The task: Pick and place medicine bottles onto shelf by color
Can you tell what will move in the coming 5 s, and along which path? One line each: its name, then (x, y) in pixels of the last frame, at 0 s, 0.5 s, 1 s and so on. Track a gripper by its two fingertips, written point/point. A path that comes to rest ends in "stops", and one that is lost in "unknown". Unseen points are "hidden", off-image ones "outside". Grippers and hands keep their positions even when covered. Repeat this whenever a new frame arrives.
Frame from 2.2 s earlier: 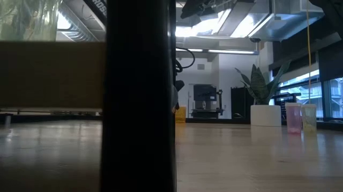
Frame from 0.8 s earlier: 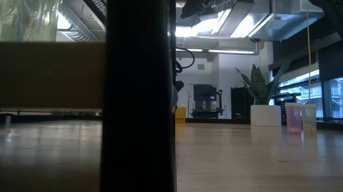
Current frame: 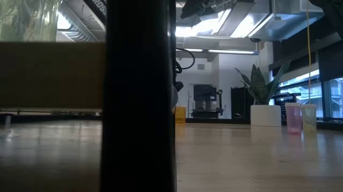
robot's left gripper: (167, 108)/(174, 109) (166, 111)/(172, 112) (166, 103)/(173, 103) (167, 102)/(178, 100) (166, 106)/(179, 106) (167, 108)/(180, 108) (168, 108)/(178, 108) (170, 112)/(179, 111) stops

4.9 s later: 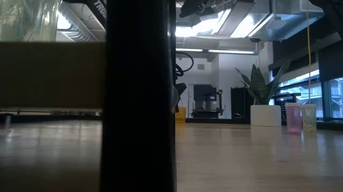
yellow medicine bottle: hidden hidden hidden hidden hidden hidden hidden hidden (78, 6) (78, 17) (78, 27)
robot's left gripper: (172, 111)/(177, 111) (176, 111)/(180, 110) (175, 98)/(179, 98) (156, 83)/(159, 83) (136, 74)/(138, 73) (131, 52)/(130, 48) (122, 21)/(116, 10) (111, 12)/outside outside (108, 26)/(95, 9) (107, 41)/(93, 25)
robot's right gripper: (182, 10)/(181, 16) (182, 10)/(180, 16) (181, 10)/(180, 16) (180, 9)/(179, 15) (182, 0)/(179, 8) outside outside outside outside outside outside

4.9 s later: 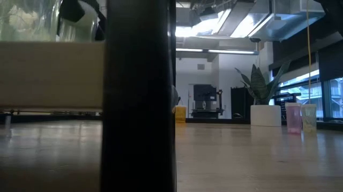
yellow medicine bottle: (78, 28) (79, 28) (79, 33) (79, 34) (78, 33) (81, 38) (84, 40) stops
robot's left gripper: (106, 42)/(92, 26) (107, 43)/(92, 27) (107, 49)/(92, 35) (107, 50)/(91, 36) (106, 50)/(90, 35) (108, 57)/(92, 43) (113, 62)/(94, 46) (118, 65)/(87, 39) (121, 38)/outside (123, 19)/outside (112, 52)/(112, 46)

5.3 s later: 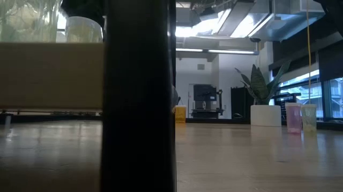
robot's left gripper: (114, 59)/(115, 57) (135, 58)/(135, 55) (137, 65)/(137, 62) (132, 68)/(131, 66) stops
robot's right gripper: outside (193, 18)/(191, 24) (193, 57)/(191, 61) (191, 88)/(194, 89) (194, 109)/(197, 109) (188, 108)/(192, 108) (185, 107)/(189, 107) (178, 104)/(182, 105) (180, 105)/(184, 105) (177, 110)/(182, 110) (172, 114)/(176, 114)

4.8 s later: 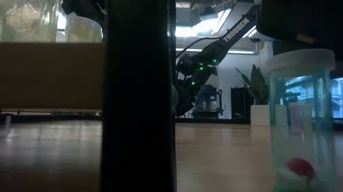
robot's left gripper: (131, 69)/(129, 66) (131, 69)/(129, 66) (131, 69)/(129, 66) (144, 80)/(143, 81) (151, 85)/(153, 86) (151, 85)/(154, 85) (150, 86)/(154, 85) (149, 86)/(155, 84) (149, 87)/(155, 85) (149, 85)/(158, 84) (150, 97)/(161, 99)
robot's right gripper: (173, 114)/(177, 115) (170, 114)/(173, 114) (174, 110)/(176, 110) (186, 86)/(188, 88) (201, 56)/(201, 60) (201, 49)/(201, 55) (199, 39)/(196, 46) stops

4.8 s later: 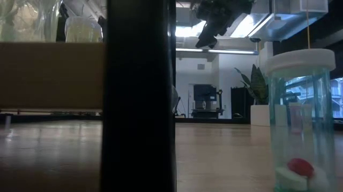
robot's left gripper: (149, 92)/(159, 93) (149, 104)/(161, 105) (151, 102)/(164, 103) (153, 103)/(166, 103) (154, 105)/(167, 106) (158, 110)/(172, 110) (159, 108)/(172, 108) (161, 108)/(170, 108) (162, 108)/(169, 108) (162, 103)/(169, 103) (152, 84)/(159, 84)

